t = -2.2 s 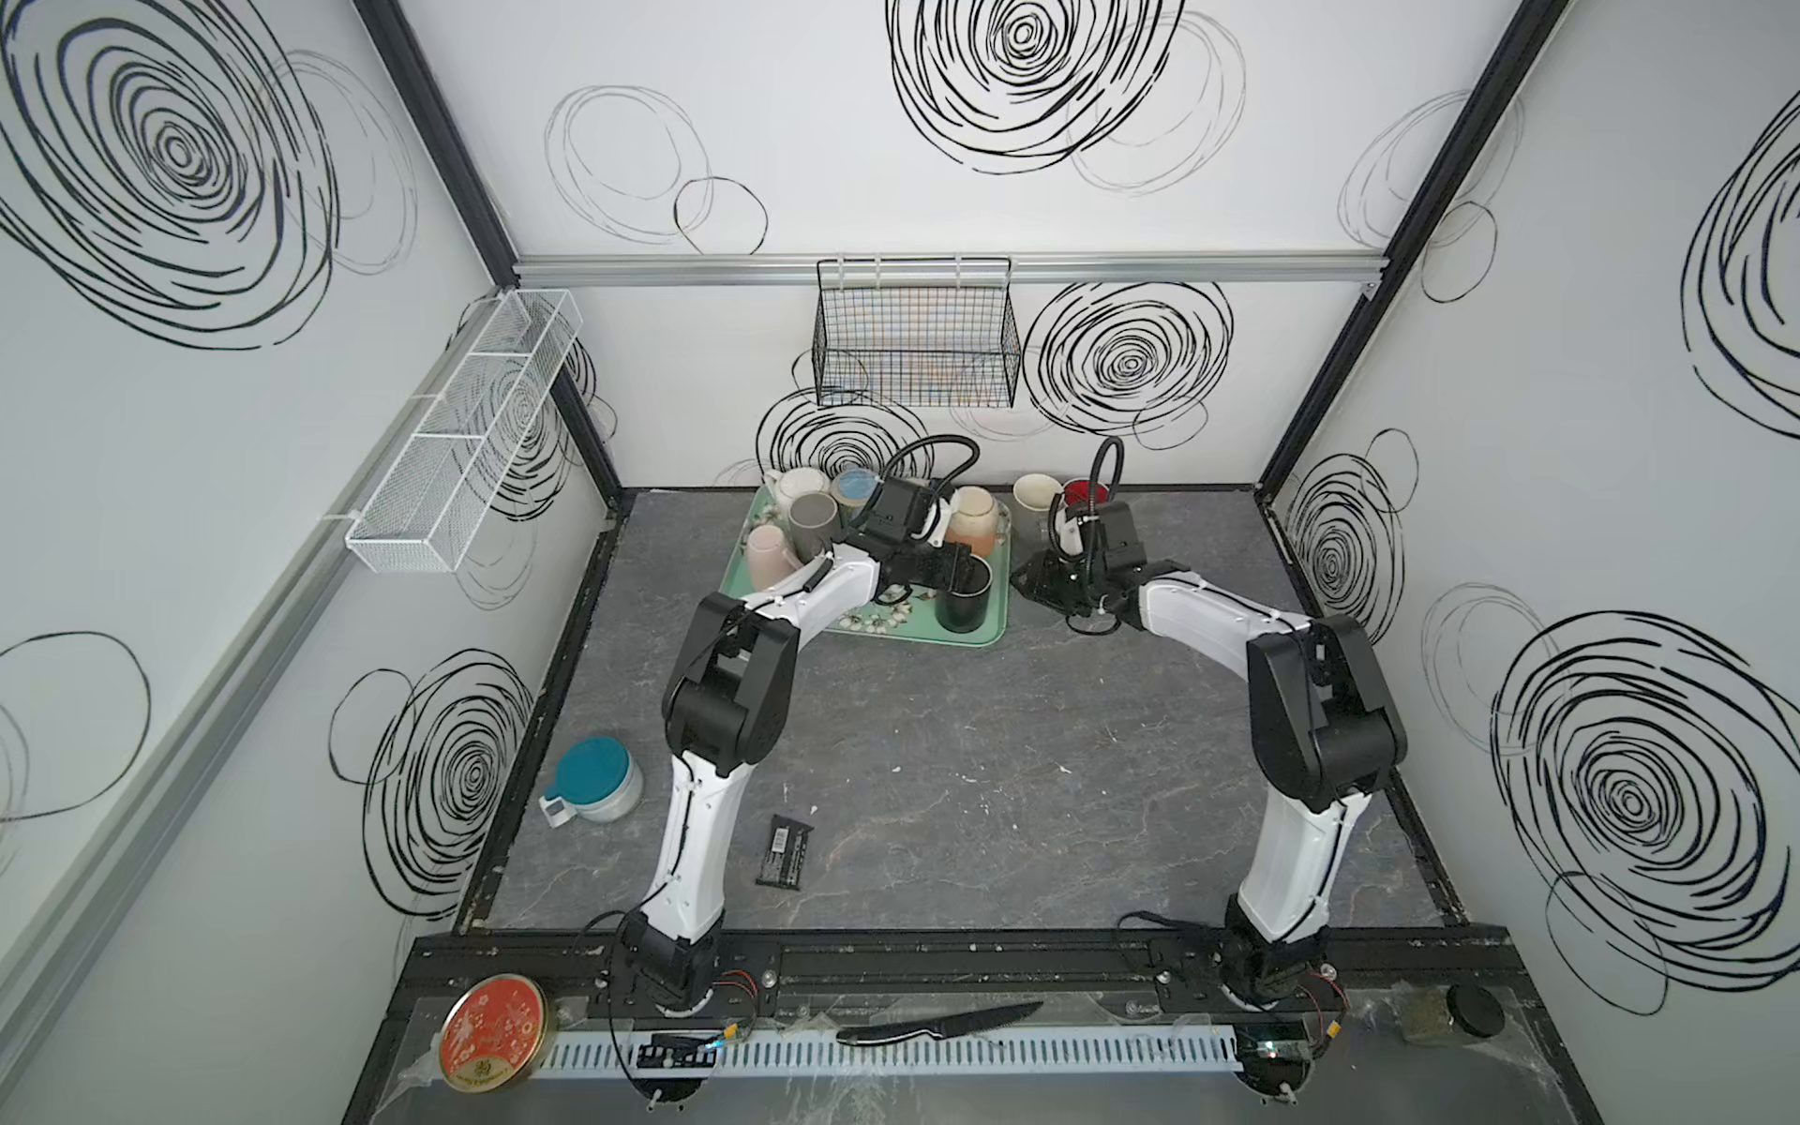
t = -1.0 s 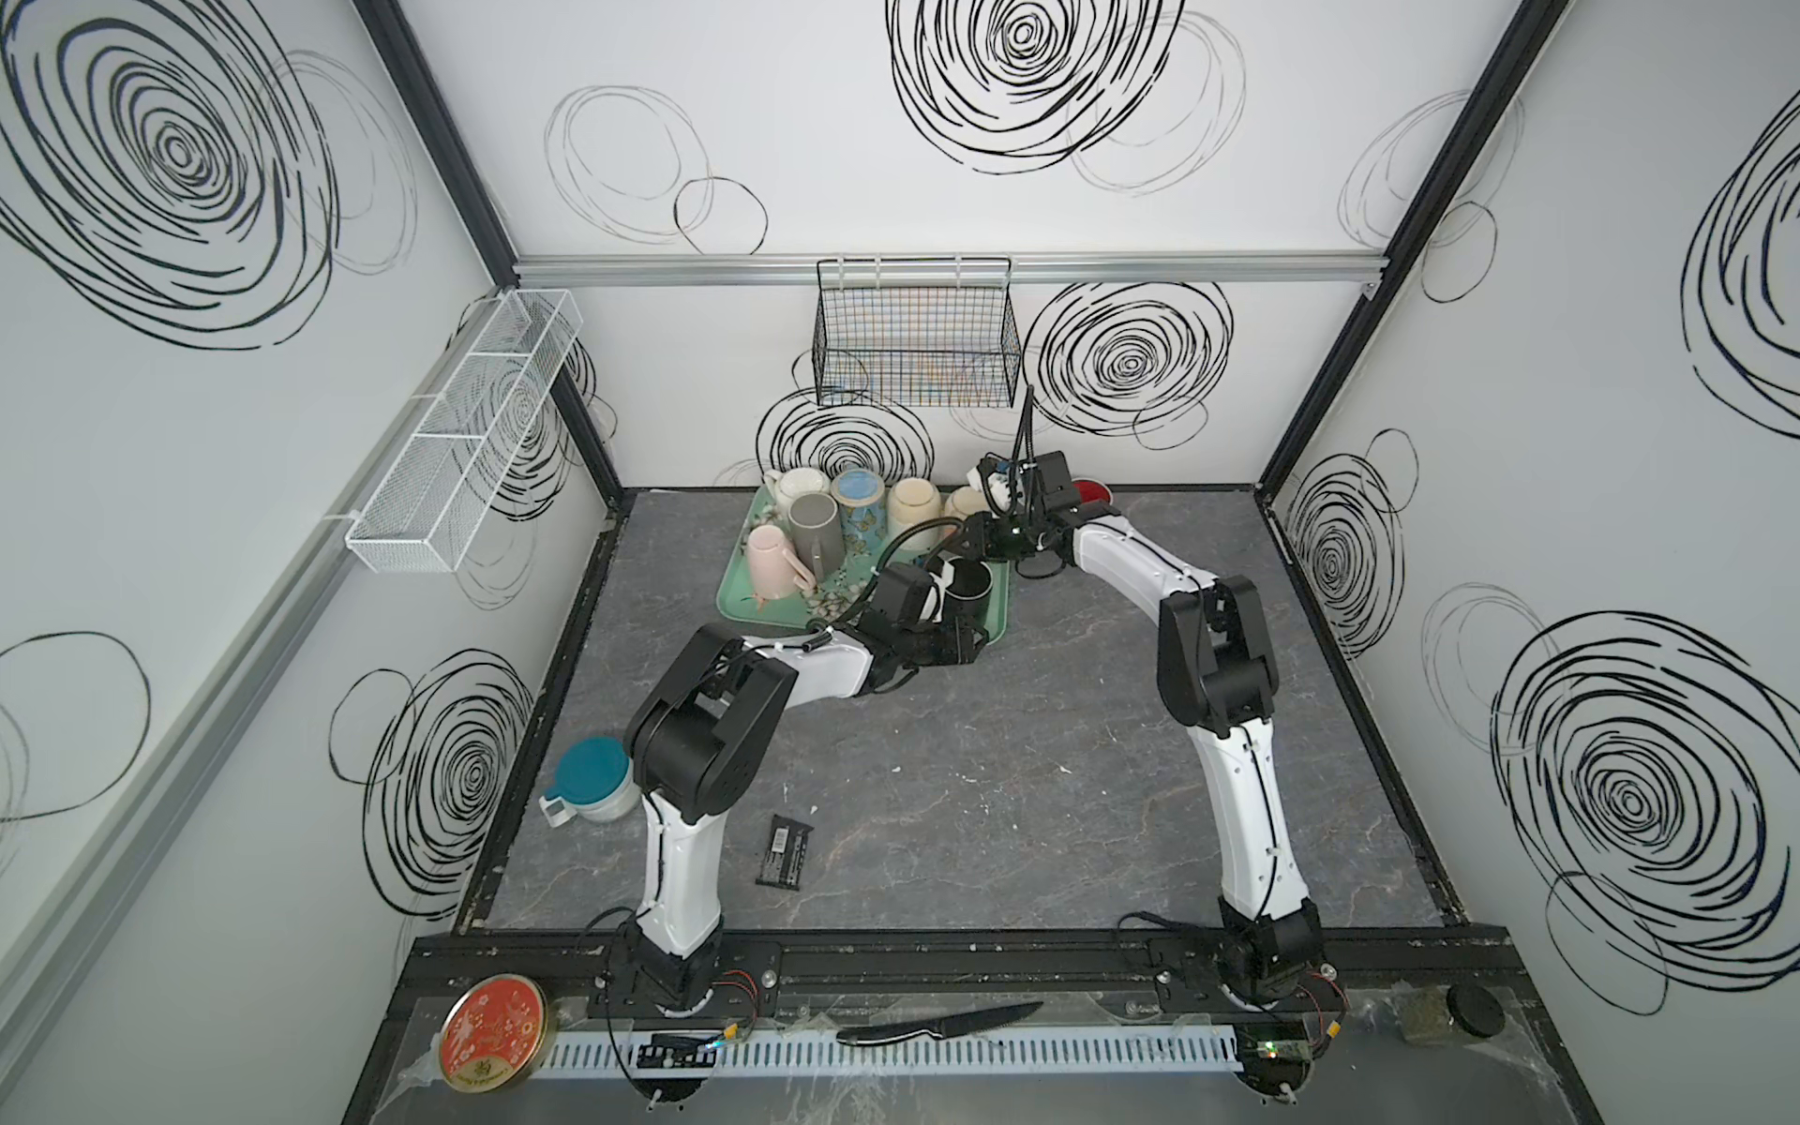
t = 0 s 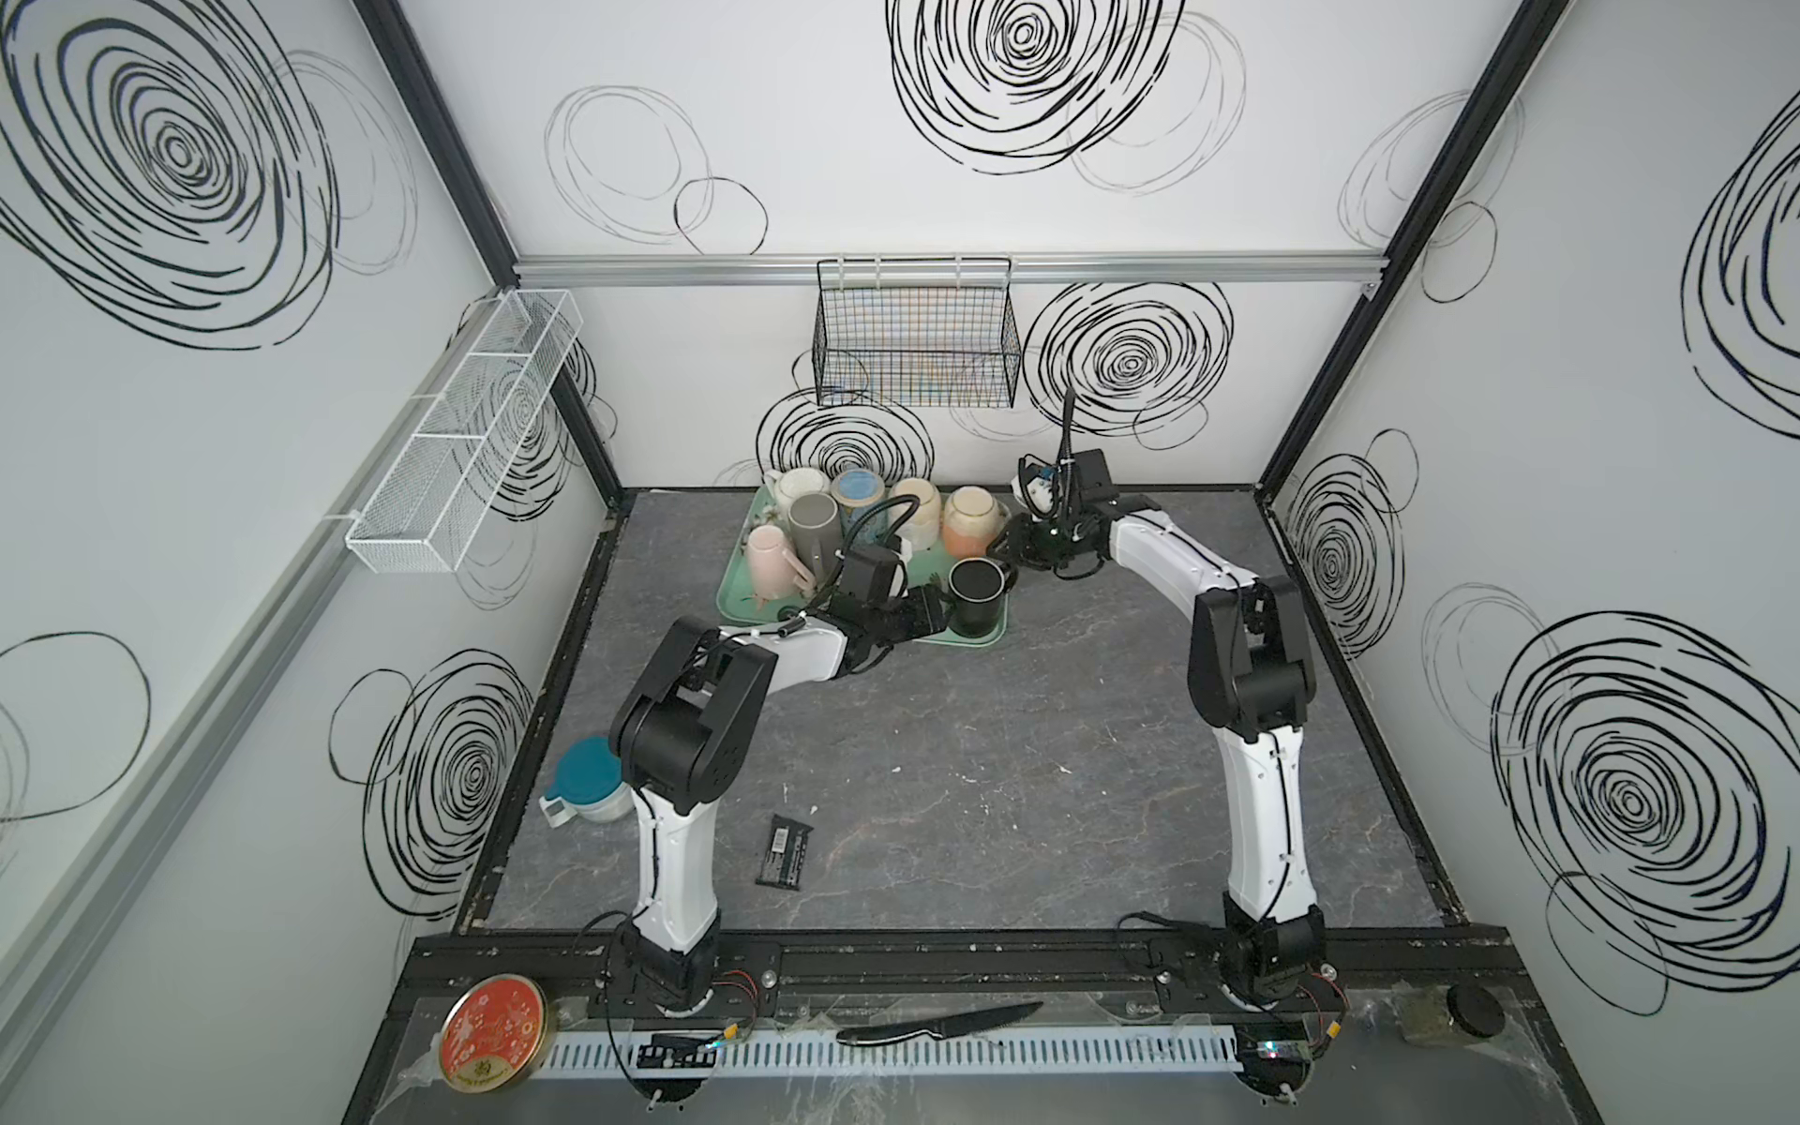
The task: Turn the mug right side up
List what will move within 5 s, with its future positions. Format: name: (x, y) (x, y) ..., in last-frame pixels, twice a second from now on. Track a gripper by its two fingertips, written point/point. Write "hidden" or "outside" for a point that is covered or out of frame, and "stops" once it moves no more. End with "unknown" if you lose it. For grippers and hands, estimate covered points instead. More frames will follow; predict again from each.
black mug: (973, 596) (973, 596) (962, 593) (957, 590) (953, 589) (951, 595) (944, 596) (934, 594) (923, 588) (927, 544) (941, 501)
left gripper: (948, 619)/(939, 593) (967, 647)/(959, 622) (942, 627)/(934, 605) (938, 622)/(931, 600) (938, 621)/(934, 599) (961, 630)/(963, 610) (957, 635)/(962, 615) (943, 634)/(949, 614) (928, 631)/(931, 611) (930, 591)/(927, 576) (944, 550)/(934, 539)
right gripper: (996, 560)/(996, 543) (1015, 557)/(1018, 543) (1001, 588)/(1004, 574) (987, 603)/(988, 588) (977, 619)/(977, 602) (981, 634)/(985, 617) (984, 636)/(991, 619) (986, 638)/(993, 621) (989, 629)/(997, 616) (988, 595)/(996, 583) (982, 560)/(989, 547)

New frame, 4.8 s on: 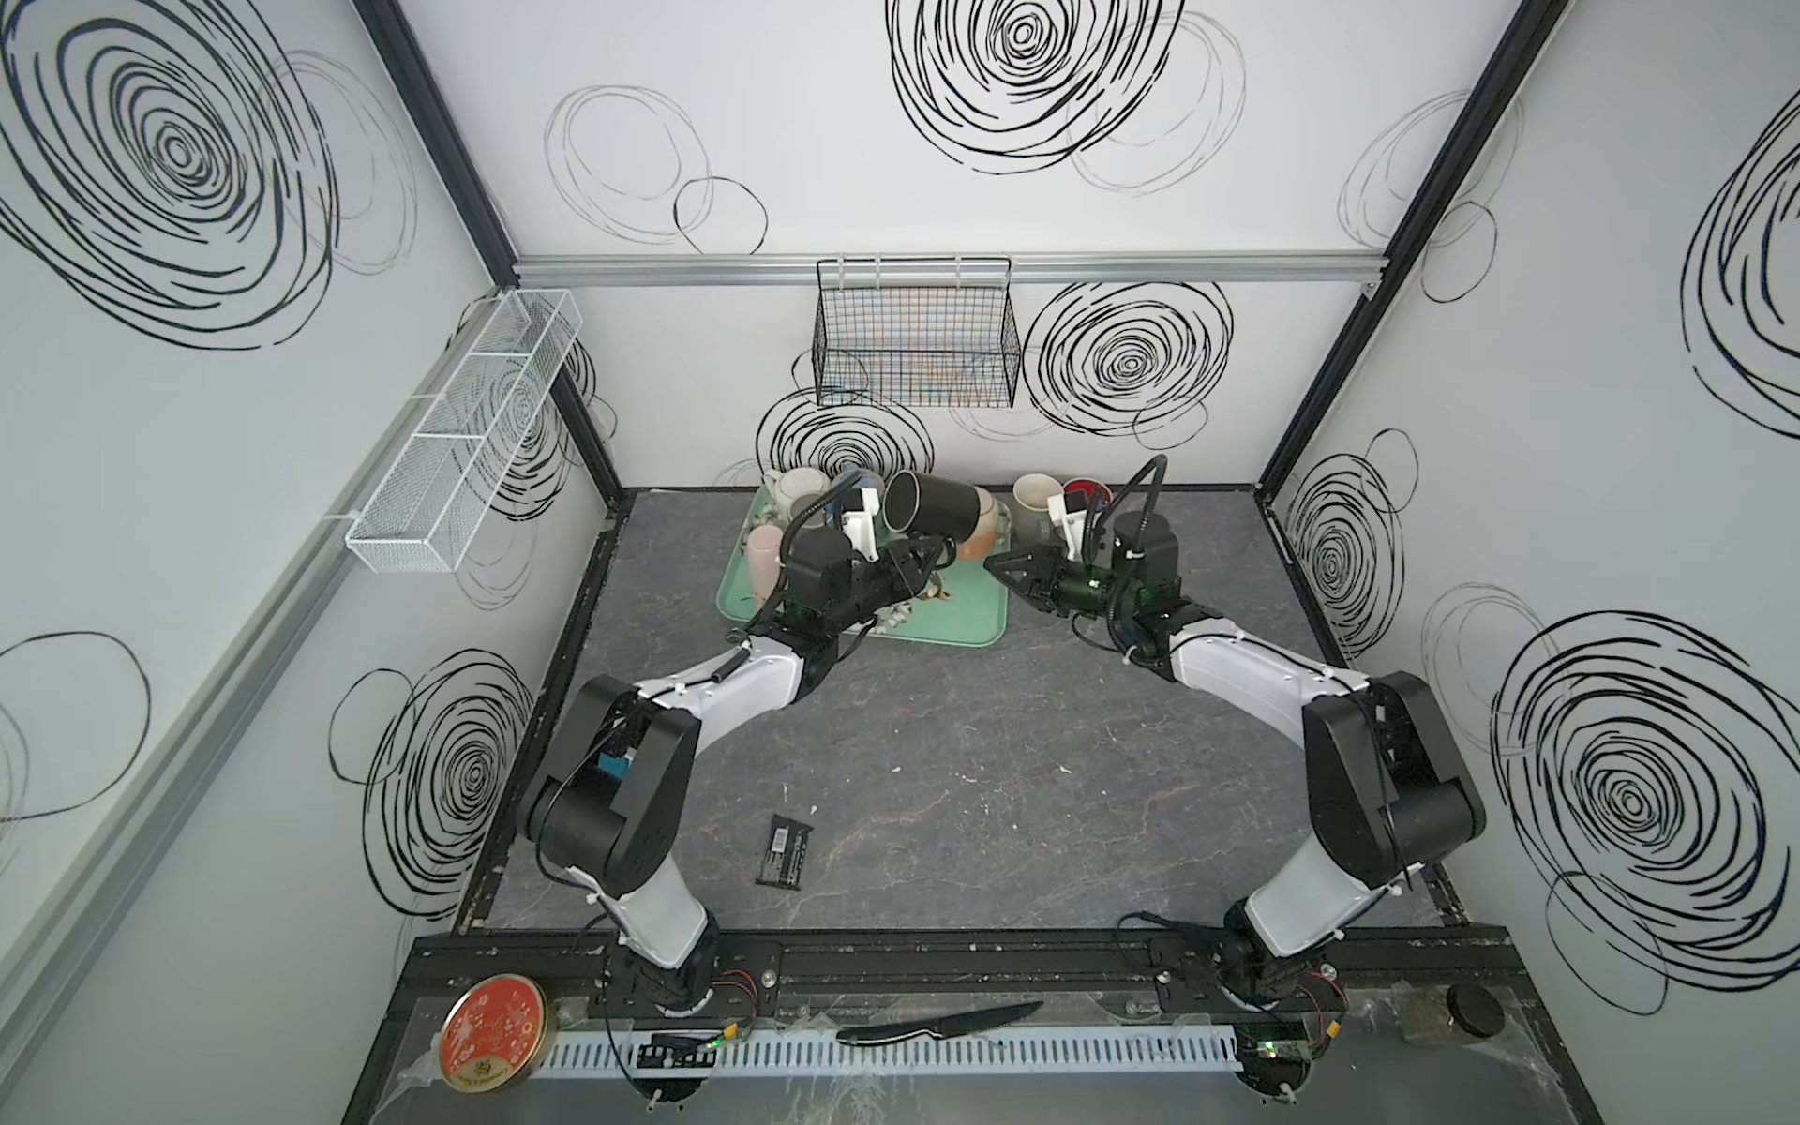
black mug: (934, 506) (950, 494) (960, 486) (975, 473) (1023, 467) (1133, 470) (1167, 484) (1159, 504) (1147, 509) stops
left gripper: (937, 557)/(928, 546) (953, 542)/(942, 531) (962, 537)/(950, 526) (965, 529)/(951, 516) (971, 532)/(959, 514) (969, 551)/(966, 530) (978, 586)/(985, 560) (973, 601)/(982, 576) (970, 606)/(979, 581) (963, 611)/(971, 585) (955, 615)/(963, 590)
right gripper: (987, 568)/(993, 557) (975, 550)/(983, 535) (973, 540)/(979, 523) (982, 525)/(988, 509) (1027, 515)/(1032, 503) (1129, 514)/(1135, 503) (1167, 521)/(1171, 510) (1159, 537)/(1159, 525) (1146, 541)/(1145, 530) stops

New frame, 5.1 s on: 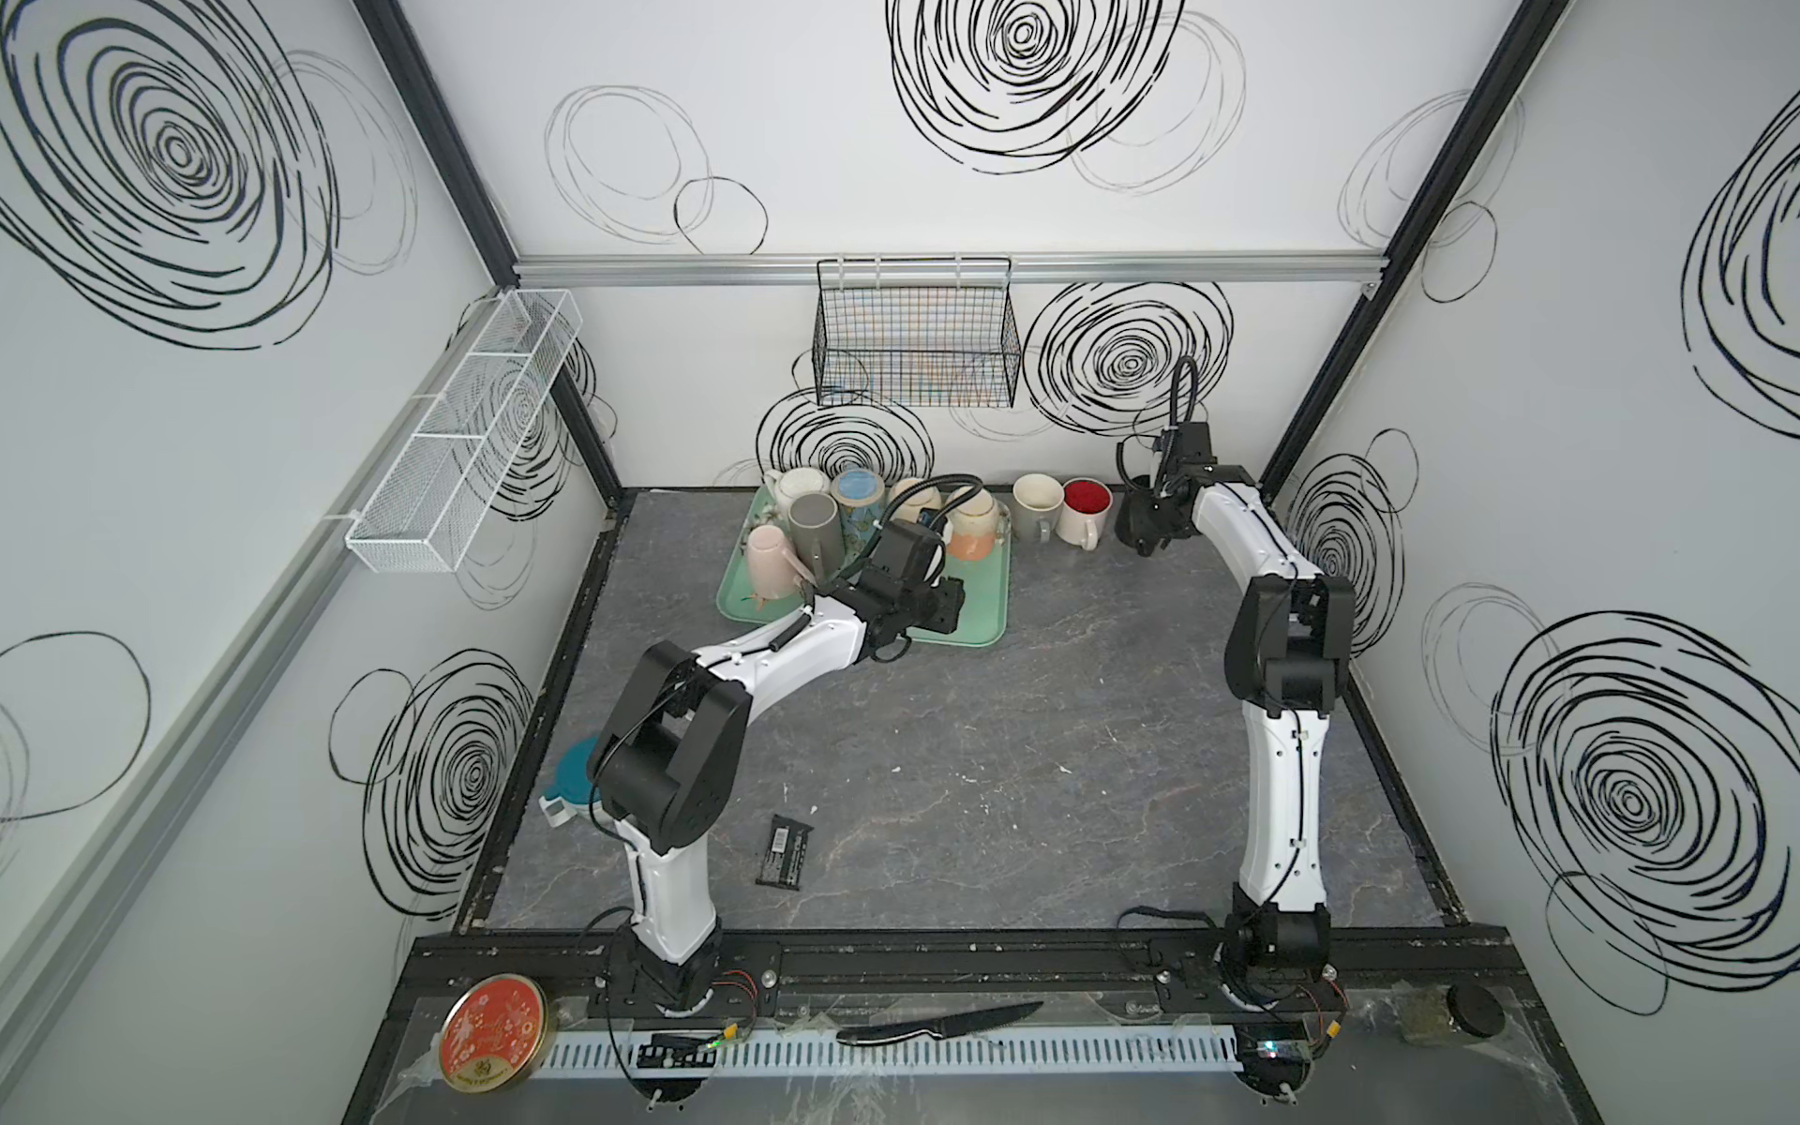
tall grey mug: (816, 532) hidden (816, 532) (816, 532) (816, 532) (820, 536) (831, 547) (869, 569) (937, 591) stops
left gripper: (953, 616)/(962, 591) (858, 571)/(861, 543) (813, 579)/(810, 554) (821, 571)/(818, 549) (829, 563)/(826, 545) (837, 567)/(835, 550) (848, 582)/(848, 565) (887, 607)/(888, 590) (948, 638)/(951, 622) (922, 633)/(925, 616) (926, 625)/(929, 609)
right gripper: (1136, 546)/(1133, 534) (1142, 543)/(1128, 526) (1049, 585)/(1049, 560) (1042, 594)/(1044, 570) (1035, 604)/(1040, 581) (1032, 607)/(1038, 585) (1032, 609)/(1038, 586) (1029, 609)/(1036, 587) (1018, 613)/(1027, 593) (998, 630)/(1007, 610) (998, 634)/(1007, 614)

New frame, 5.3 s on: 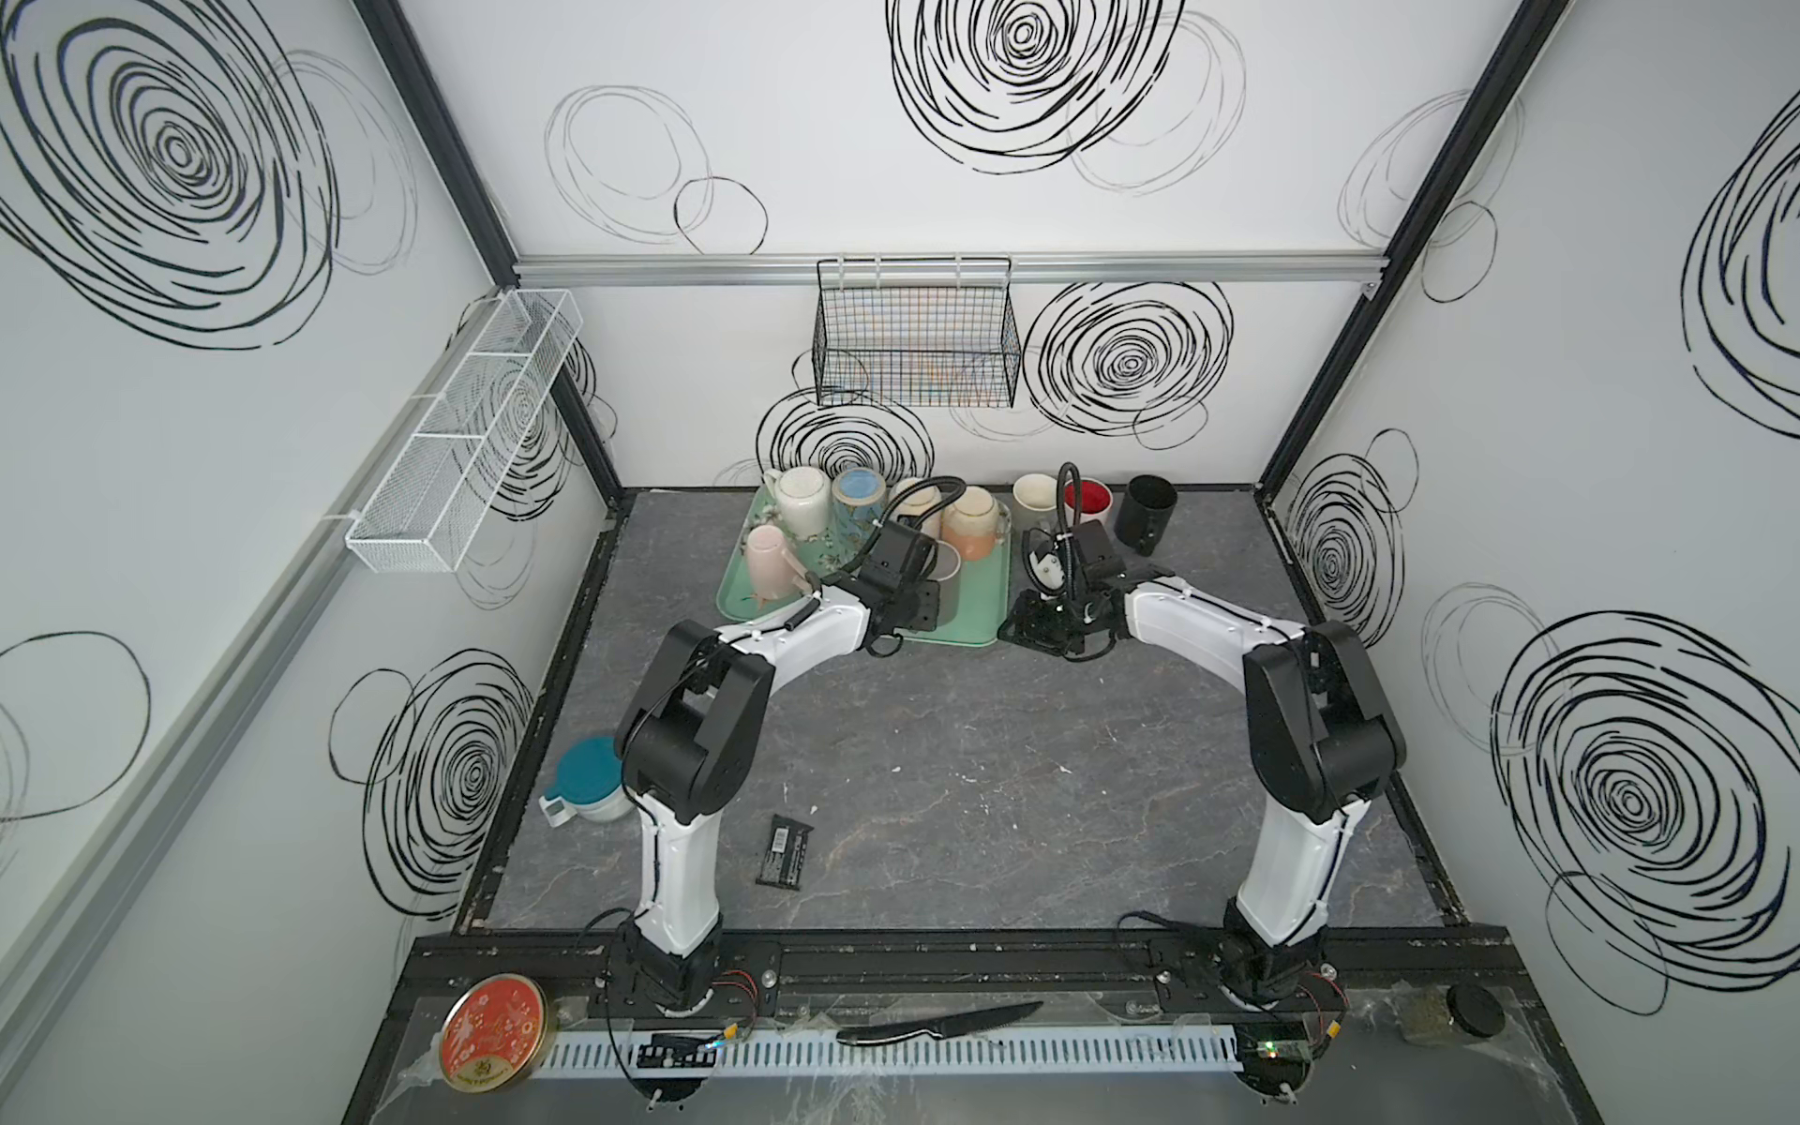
tall grey mug: (937, 579) (925, 577) (914, 554) (908, 520) (903, 487) (926, 471) (942, 456) (988, 445) (1034, 435) (1159, 475) (1233, 528)
left gripper: (928, 622)/(931, 605) (928, 617)/(931, 600) (919, 596)/(920, 581) (914, 564)/(910, 551) (908, 532)/(900, 520) (928, 516)/(917, 507) (945, 501)/(931, 492) (955, 501)/(942, 488) (965, 501)/(954, 485) (982, 515)/(982, 495) (992, 535)/(996, 513)
right gripper: (998, 636)/(1007, 616) (983, 618)/(994, 598) (977, 596)/(988, 578) (975, 568)/(985, 552) (973, 540)/(982, 526) (965, 519)/(972, 505) (953, 503)/(959, 492) (996, 492)/(1001, 481) (1038, 480)/(1043, 469) (1156, 515)/(1162, 503) (1200, 571)/(1204, 558)

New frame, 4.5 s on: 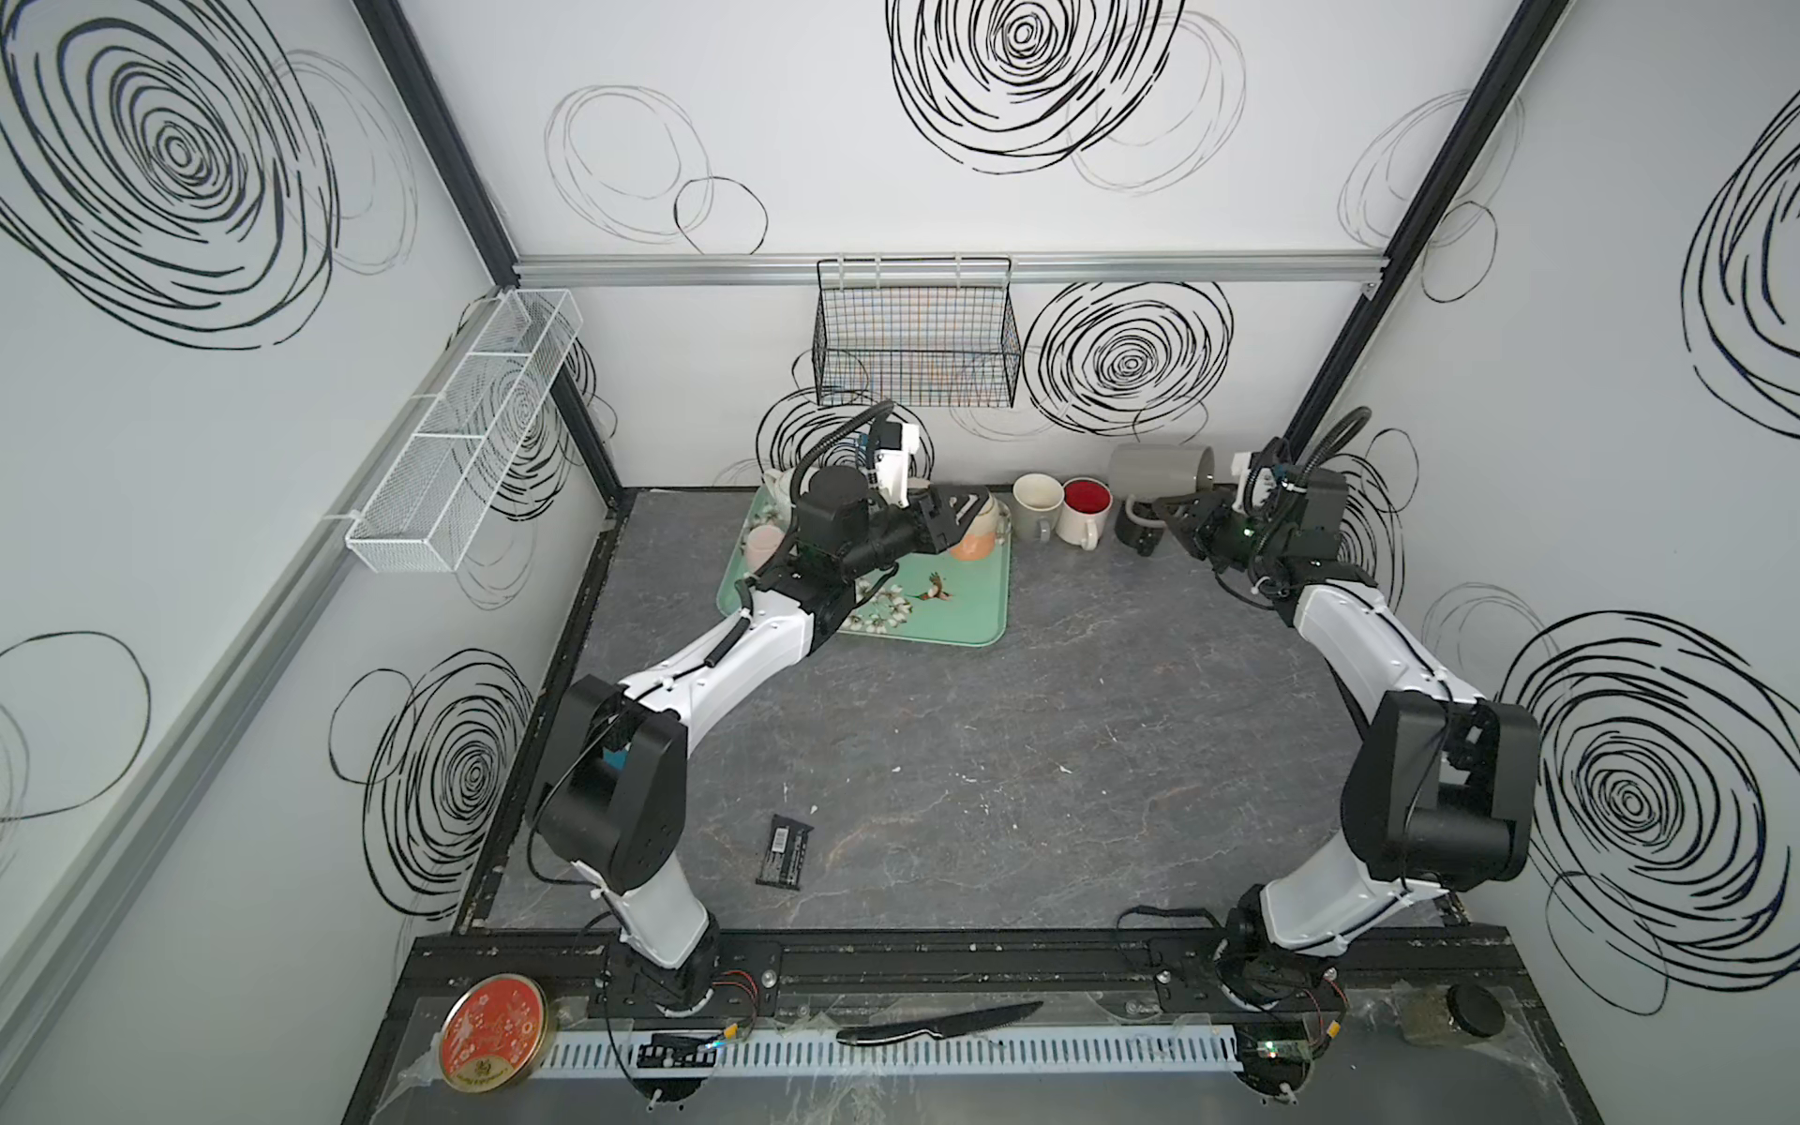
tall grey mug: (1159, 475) (1233, 528) (1263, 543) (1236, 525) (1209, 514) stops
pink mug: (773, 560) (773, 560) (773, 560) (773, 560) (773, 560) (773, 560) (773, 560) hidden (775, 561) (785, 557) (817, 557)
left gripper: (982, 515)/(982, 495) (992, 535)/(996, 513) (1025, 583)/(1039, 558) (1037, 603)/(1057, 578) (1033, 602)/(1053, 577) (1016, 604)/(1034, 579) (956, 595)/(970, 569) (831, 559)/(834, 532) (773, 552)/(781, 529) (777, 543)/(787, 524) (812, 547)/(820, 530)
right gripper: (1156, 515)/(1162, 503) (1200, 571)/(1204, 558) (1221, 588)/(1224, 574) (1207, 568)/(1208, 554) (1192, 552)/(1192, 538) (1186, 545)/(1185, 529) (1182, 541)/(1178, 522) (1147, 554)/(1144, 530) (1034, 597)/(1039, 575) (1011, 617)/(1019, 596) (1002, 620)/(1010, 600)

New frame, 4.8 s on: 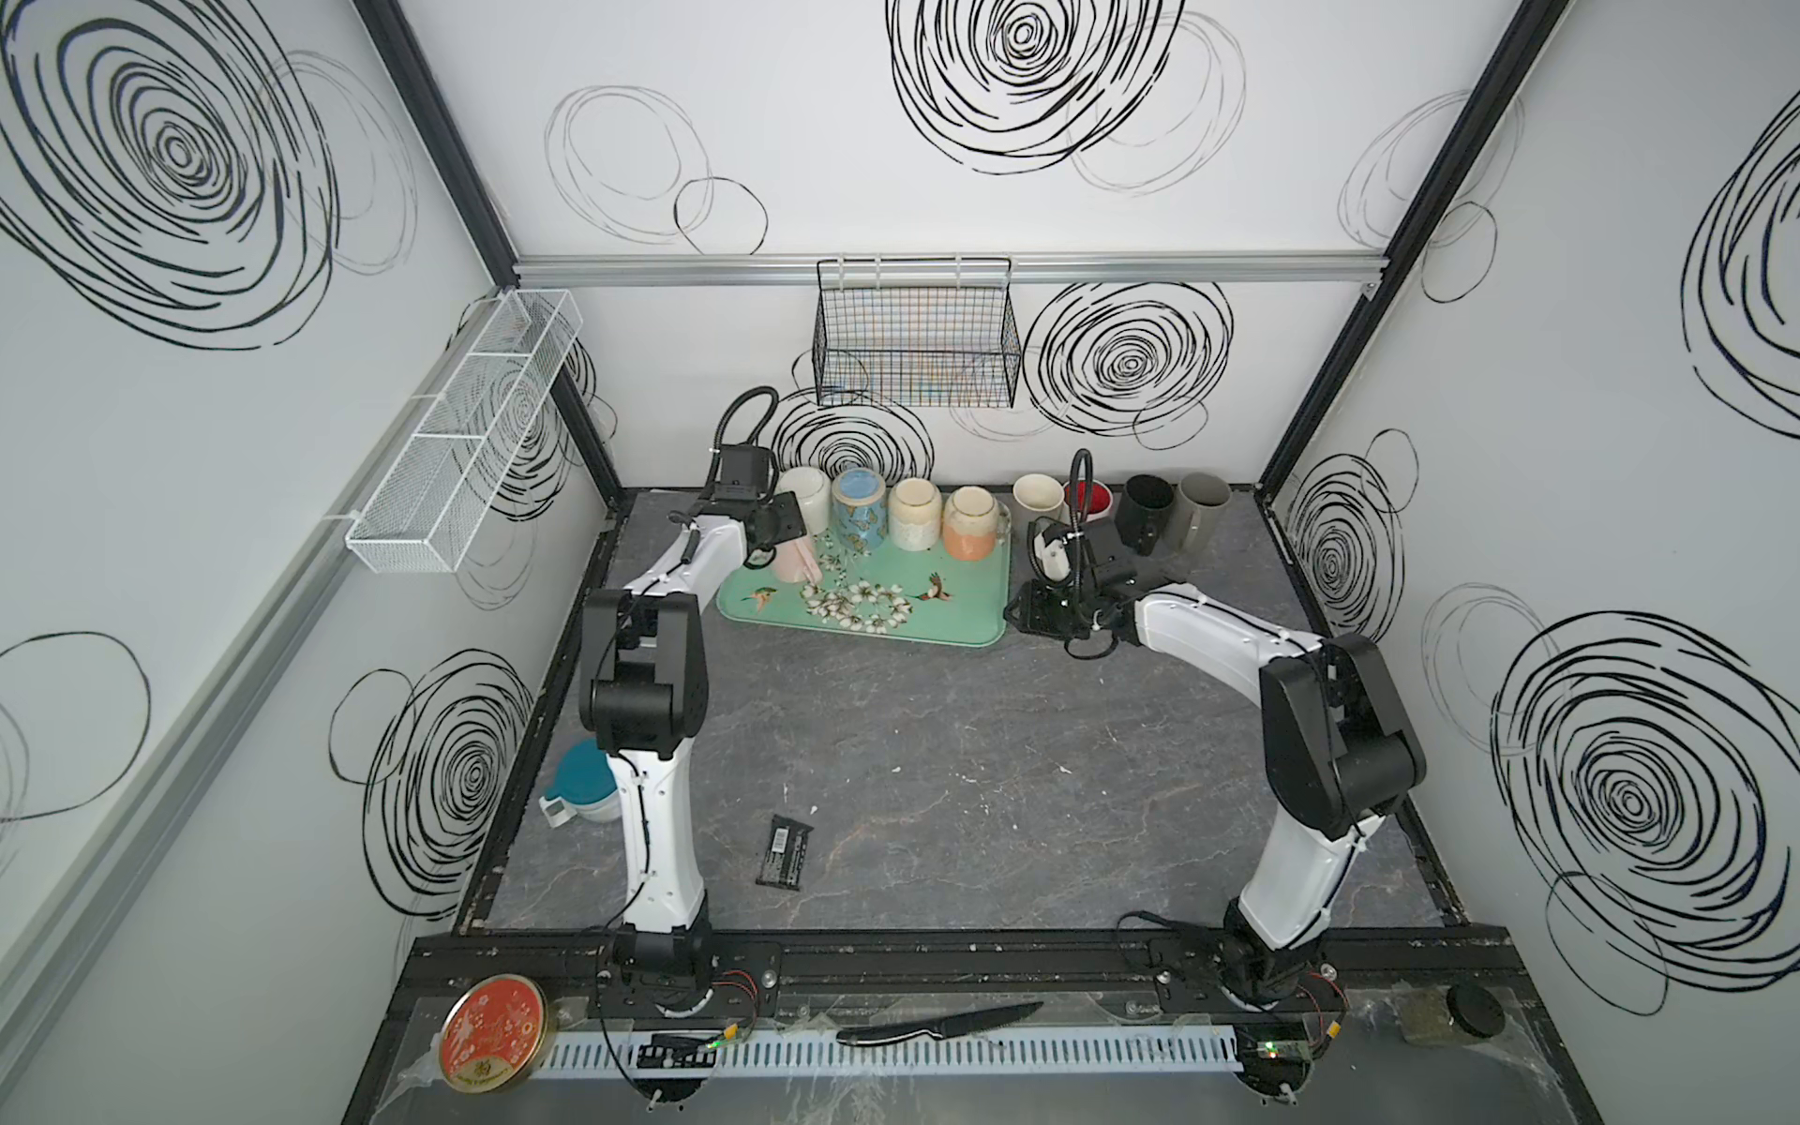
pink mug: (793, 551) (843, 563) (883, 573) (882, 574) (880, 574) (880, 571) (878, 574) (891, 574) (897, 542) (913, 501) (927, 487)
left gripper: (787, 540)/(796, 523) (839, 555)/(848, 538) (887, 572)/(895, 555) (889, 588)/(898, 573) (889, 604)/(900, 589) (886, 602)/(898, 588) (883, 607)/(895, 593) (894, 613)/(900, 596) (900, 582)/(895, 567) (921, 540)/(913, 529) (936, 524)/(925, 513)
right gripper: (1007, 619)/(1015, 599) (996, 620)/(1004, 601) (974, 615)/(984, 595) (961, 614)/(971, 595) (951, 616)/(960, 596) (944, 609)/(954, 589) (942, 610)/(953, 590) (950, 616)/(959, 598) (969, 577)/(980, 562) (960, 545)/(968, 531) (949, 538)/(954, 518)

